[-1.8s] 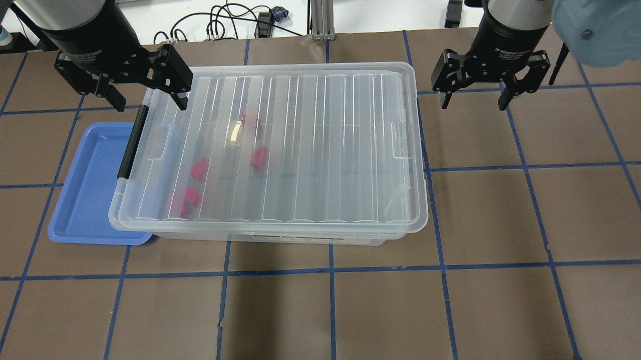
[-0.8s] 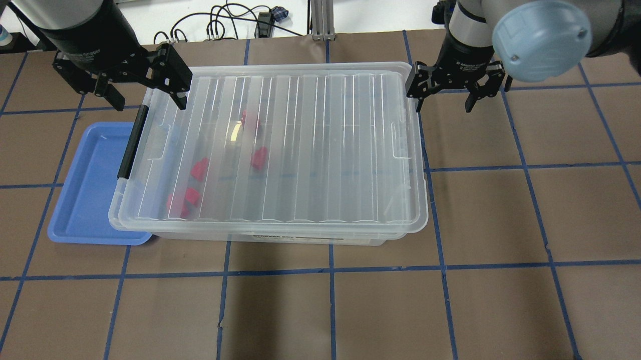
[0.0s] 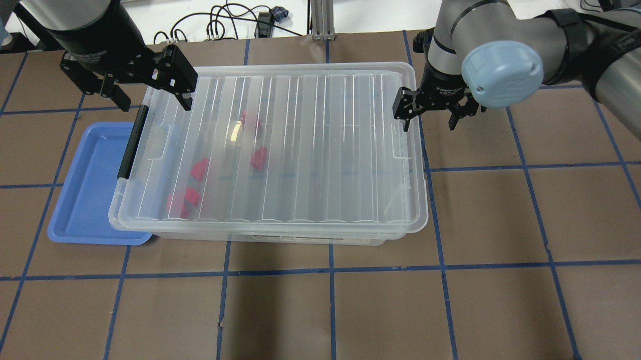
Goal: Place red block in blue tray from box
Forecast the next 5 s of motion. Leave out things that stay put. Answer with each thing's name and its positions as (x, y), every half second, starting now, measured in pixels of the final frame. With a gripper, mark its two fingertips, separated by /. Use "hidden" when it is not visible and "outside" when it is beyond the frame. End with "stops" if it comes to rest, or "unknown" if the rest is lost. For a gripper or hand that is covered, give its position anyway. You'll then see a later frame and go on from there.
clear plastic box lid: (273, 150) (285, 149) (298, 149) (316, 148) (334, 148) (354, 147) (364, 147) (372, 147) stops
robot's left gripper: (131, 107)/(187, 105) (131, 109)/(187, 107) (132, 109)/(188, 107) (141, 110)/(196, 108) (157, 107)/(206, 105) (153, 113)/(201, 112) (147, 134)/(191, 138) (150, 141)/(192, 146) (156, 143)/(196, 148) (168, 157)/(205, 160) (177, 160)/(212, 163)
robot's right gripper: (409, 126)/(451, 125) (413, 131)/(455, 130) (434, 127)/(477, 125) (450, 123)/(494, 121) (467, 122)/(512, 119) (489, 120)/(535, 118) (505, 118)/(552, 117) (506, 112)/(553, 111) (458, 80)/(509, 79) (431, 86)/(483, 82) (430, 87)/(483, 84)

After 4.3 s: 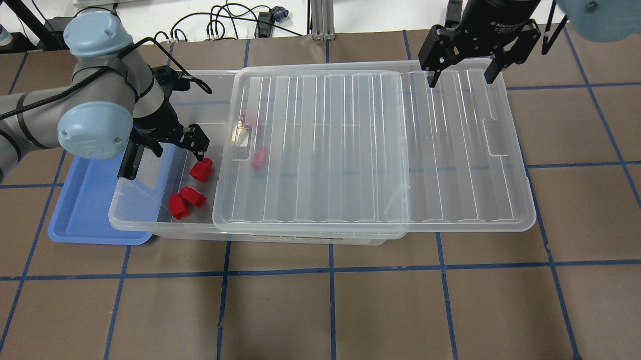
red block: (201, 169) (201, 169) (201, 169) (202, 169) (202, 170) (202, 171) (202, 171) (201, 164) (187, 142) (147, 124) (95, 130)
robot's left gripper: (163, 154)/(201, 158) (173, 158)/(209, 161) (181, 164)/(215, 167) (185, 170)/(219, 173) (187, 171)/(220, 174) (192, 174)/(215, 176) (195, 175)/(212, 177) (196, 170)/(208, 171) (186, 147)/(199, 148) (144, 123)/(159, 124) (73, 136)/(87, 138)
robot's right gripper: (434, 82)/(486, 79) (431, 87)/(483, 84) (430, 87)/(483, 84) (430, 87)/(483, 84) (431, 85)/(484, 82) (430, 87)/(482, 83) (436, 88)/(488, 85) (442, 87)/(494, 85) (443, 89)/(495, 87) stops

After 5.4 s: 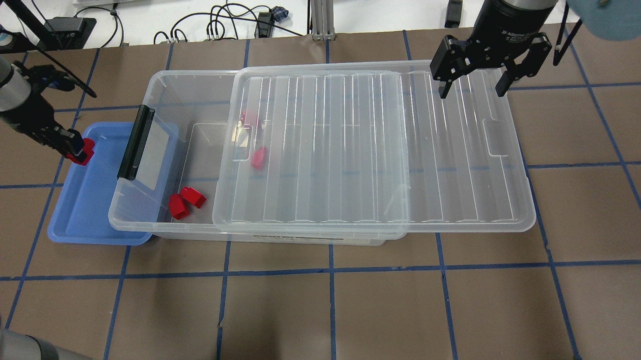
clear plastic box lid: (372, 147) (372, 147) (372, 147) (372, 147) (372, 147) (370, 147) (368, 147) (338, 147) (304, 149) (281, 150) (273, 150)
red block: (82, 150) (106, 171) (110, 182) stops
robot's left gripper: (71, 156)/(82, 159) (99, 177)/(110, 180) (90, 166)/(118, 173) (78, 135)/(112, 143) (123, 120)/(171, 122) (156, 123)/(208, 123) (143, 114)/(197, 113) (128, 114)/(183, 111) (127, 113)/(182, 111) (123, 113)/(179, 111) (121, 113)/(177, 111)
robot's right gripper: (445, 93)/(497, 92) (445, 93)/(497, 92) (444, 93)/(496, 91) (509, 91)/(559, 88) (554, 128)/(603, 124) (542, 155)/(589, 151) (522, 154)/(567, 150) (488, 150)/(532, 148) (454, 154)/(498, 148) (430, 151)/(473, 144) (431, 132)/(475, 125)

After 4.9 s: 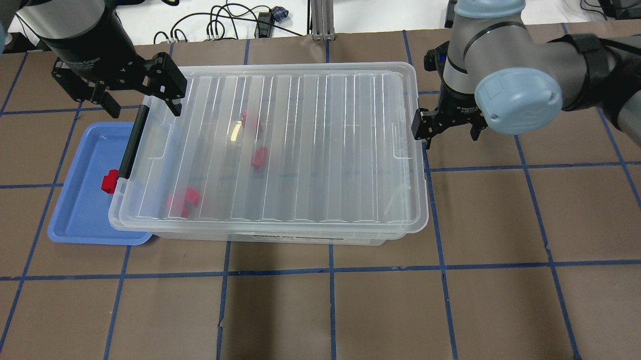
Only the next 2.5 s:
robot's right gripper: (430, 143)/(473, 135) (432, 108)/(481, 100) (433, 103)/(484, 95) (421, 97)/(474, 96) (423, 96)/(476, 96) (427, 87)/(480, 86)

